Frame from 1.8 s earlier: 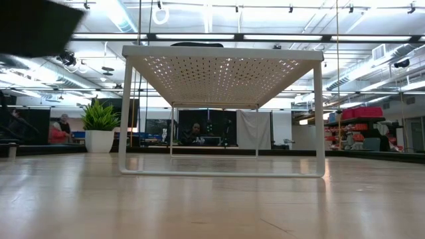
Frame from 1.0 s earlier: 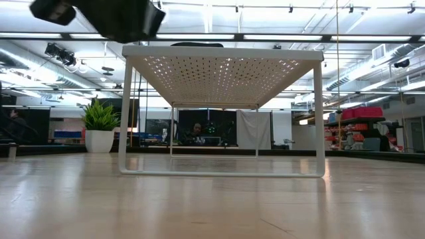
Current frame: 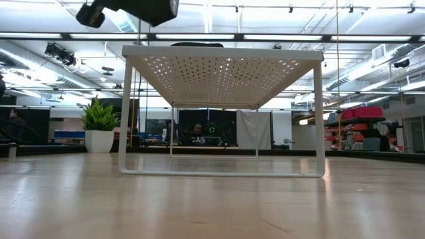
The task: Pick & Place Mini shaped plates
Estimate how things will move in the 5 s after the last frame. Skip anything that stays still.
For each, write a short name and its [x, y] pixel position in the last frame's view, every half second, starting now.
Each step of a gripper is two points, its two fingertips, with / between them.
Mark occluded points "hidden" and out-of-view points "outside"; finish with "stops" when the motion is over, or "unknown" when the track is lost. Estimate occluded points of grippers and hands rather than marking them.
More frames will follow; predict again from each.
black angular mini dish: [153, 7] [167, 10] [171, 13] [184, 21] [196, 31] [200, 43] [200, 43] [200, 43] [200, 43] [200, 44] [203, 49]
robot's left gripper: [143, 20]/[143, 19] [155, 20]/[156, 20] [158, 23]/[158, 22] [176, 30]/[176, 29] [184, 43]/[184, 43] [187, 56]/[187, 56] [187, 57]/[187, 56] [187, 56]/[187, 56] [187, 56]/[187, 56] [187, 56]/[187, 56] [188, 65]/[188, 65]

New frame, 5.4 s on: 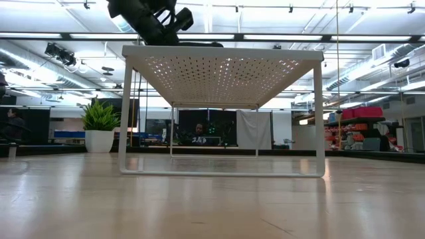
robot's left gripper: [186, 67]/[186, 67] [178, 73]/[178, 73] [177, 74]/[180, 72] [176, 75]/[181, 71] [174, 73]/[180, 68] [180, 57]/[185, 51] [177, 62]/[181, 57] [156, 60]/[157, 55] [95, 71]/[92, 65] [12, 93]/outside outside

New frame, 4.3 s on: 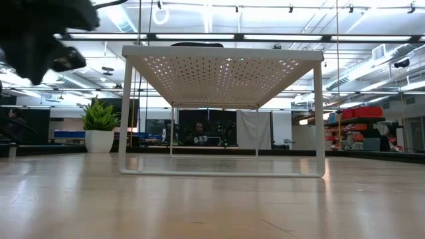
robot's left gripper: [41, 82]/[29, 75] outside outside outside outside outside outside outside outside outside outside

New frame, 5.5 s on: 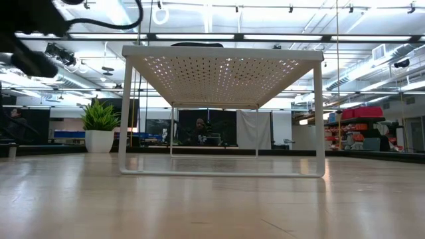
black scalloped mini plate: hidden [20, 77] [93, 43] [158, 37] [194, 38] [225, 37] [243, 38] [247, 44] hidden hidden hidden
robot's left gripper: outside [22, 69]/[22, 69] [90, 39]/[90, 39] [147, 35]/[147, 35] [185, 40]/[185, 40] [214, 37]/[214, 37] [228, 39]/[228, 39] [242, 45]/[242, 45] [245, 57]/[245, 57] [249, 62]/[249, 62] [248, 58]/[248, 58]

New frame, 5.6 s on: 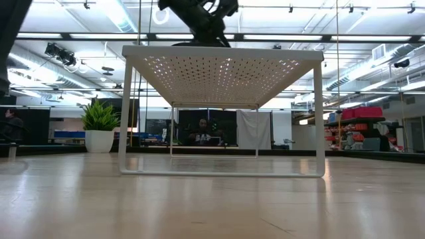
robot's left gripper: [233, 53]/[233, 53] [234, 45]/[234, 45] [235, 60]/[235, 60] [235, 66]/[235, 66] [232, 71]/[232, 71] [232, 72]/[233, 71] [231, 73]/[233, 72] [231, 72]/[233, 71] [230, 74]/[235, 69] [237, 59]/[241, 53] [245, 47]/[245, 47]

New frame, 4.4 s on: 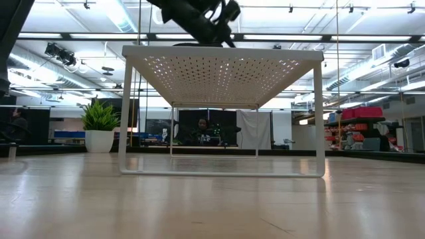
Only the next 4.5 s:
robot's left gripper: [235, 64]/[239, 58] [243, 48]/[244, 47] [242, 53]/[242, 53] [241, 59]/[241, 59] [239, 69]/[239, 69] [235, 73]/[235, 73] [237, 80]/[237, 80] [240, 60]/[240, 60] [242, 62]/[242, 62] [243, 73]/[243, 72]

